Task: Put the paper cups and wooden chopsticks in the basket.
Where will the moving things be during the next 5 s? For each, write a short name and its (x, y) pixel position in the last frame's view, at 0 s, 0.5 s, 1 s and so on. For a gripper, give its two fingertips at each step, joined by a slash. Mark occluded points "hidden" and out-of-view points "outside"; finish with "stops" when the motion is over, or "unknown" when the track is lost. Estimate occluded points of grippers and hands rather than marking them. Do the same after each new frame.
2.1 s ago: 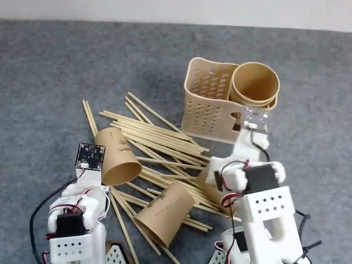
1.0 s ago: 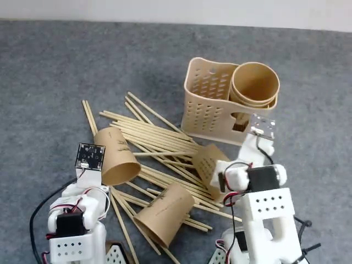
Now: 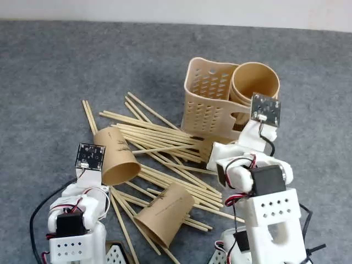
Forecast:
brown paper cup: (222, 153) (225, 156) (242, 114) (280, 76) (277, 75) (267, 81) (269, 81) (257, 84) stops
wooden chopstick: (154, 150) (163, 150) stops
right gripper: (221, 159)/(240, 163) (230, 157)/(236, 156) (236, 128)/(241, 128) (266, 87)/(272, 88) (268, 86)/(276, 85) (261, 91)/(273, 88) (238, 71)/(266, 70) (228, 72)/(256, 69) (224, 96)/(252, 92) (229, 130)/(255, 125) (238, 147)/(260, 145)

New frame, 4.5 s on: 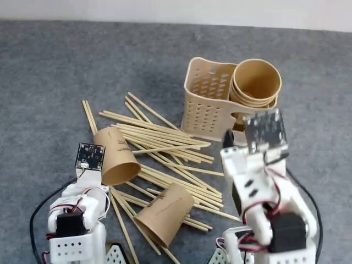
brown paper cup: (117, 156) (117, 156) (117, 156) (117, 156) (119, 154) (120, 154) (124, 151) (125, 150) (125, 150) (122, 150) (121, 146)
wooden chopstick: (163, 150) (163, 150) (163, 150) (163, 150) (163, 150) (163, 150) (162, 156) stops
left gripper: (90, 187)/(95, 187) (90, 187)/(95, 187) (90, 187)/(95, 187) (90, 187)/(95, 187) (97, 186)/(103, 187) (100, 184)/(106, 186) (98, 172)/(107, 178) (95, 162)/(109, 172) (101, 152)/(117, 165) (106, 150)/(118, 159) (104, 143)/(113, 149)
right gripper: (229, 130)/(255, 125) (238, 147)/(260, 145) (248, 164)/(265, 164) (257, 180)/(269, 184) (252, 189)/(260, 190) (250, 189)/(257, 191) stops

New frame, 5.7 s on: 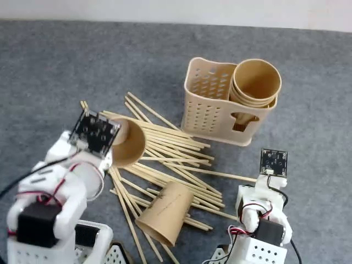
brown paper cup: (120, 141) (160, 107) (214, 97) (252, 82) (255, 80) (257, 80) (255, 87) stops
left gripper: (100, 131)/(105, 135) (133, 92)/(137, 95) (187, 76)/(192, 80) (227, 61)/(233, 66) (235, 60)/(249, 68) (241, 61)/(261, 74) (234, 76)/(255, 91) (229, 78)/(251, 94) (217, 87)/(240, 106) (181, 137)/(206, 159) (160, 175)/(180, 205)

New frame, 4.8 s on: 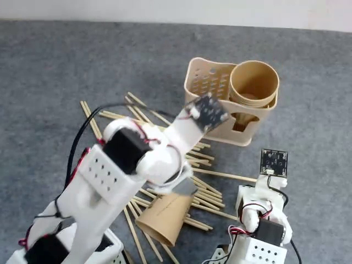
brown paper cup: (166, 213) (166, 213) (166, 213) (166, 213) (176, 206) (192, 199) (203, 205) (207, 210) (196, 201) (189, 174) (209, 130)
left gripper: (169, 164)/(194, 190) (146, 193)/(159, 227) (142, 195)/(142, 234) (146, 193)/(147, 228) (152, 189)/(159, 217) (162, 177)/(177, 199) (176, 182)/(190, 205) (185, 198)/(192, 211) (175, 194)/(179, 200) (163, 170)/(168, 174) (175, 128)/(180, 132)

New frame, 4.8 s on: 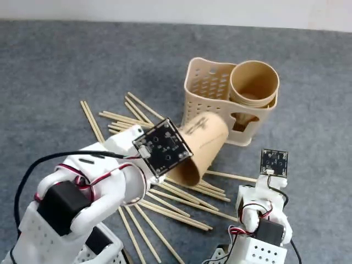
brown paper cup: (195, 147) (230, 103) (257, 84) (259, 85) (259, 85) (260, 80) (253, 82) (256, 82) stops
left gripper: (163, 145)/(167, 149) (194, 102)/(199, 106) (232, 80)/(236, 84) (239, 68)/(244, 73) (246, 62)/(256, 69) (250, 57)/(261, 64) (246, 63)/(256, 71) (249, 62)/(259, 70) (251, 61)/(261, 68) (249, 61)/(257, 67) (246, 62)/(251, 67)

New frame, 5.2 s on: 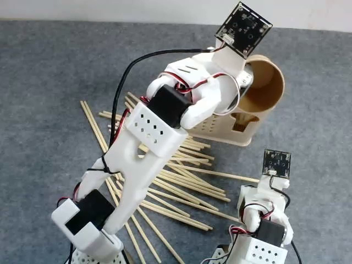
left gripper: (246, 62)/(251, 67) (248, 68)/(253, 73) (251, 59)/(257, 65) (244, 61)/(258, 69) (232, 76)/(252, 84) (227, 78)/(249, 86) (176, 95)/(201, 102) (127, 113)/(152, 117) (82, 129)/(106, 129) (84, 131)/(107, 131) (91, 129)/(111, 129)

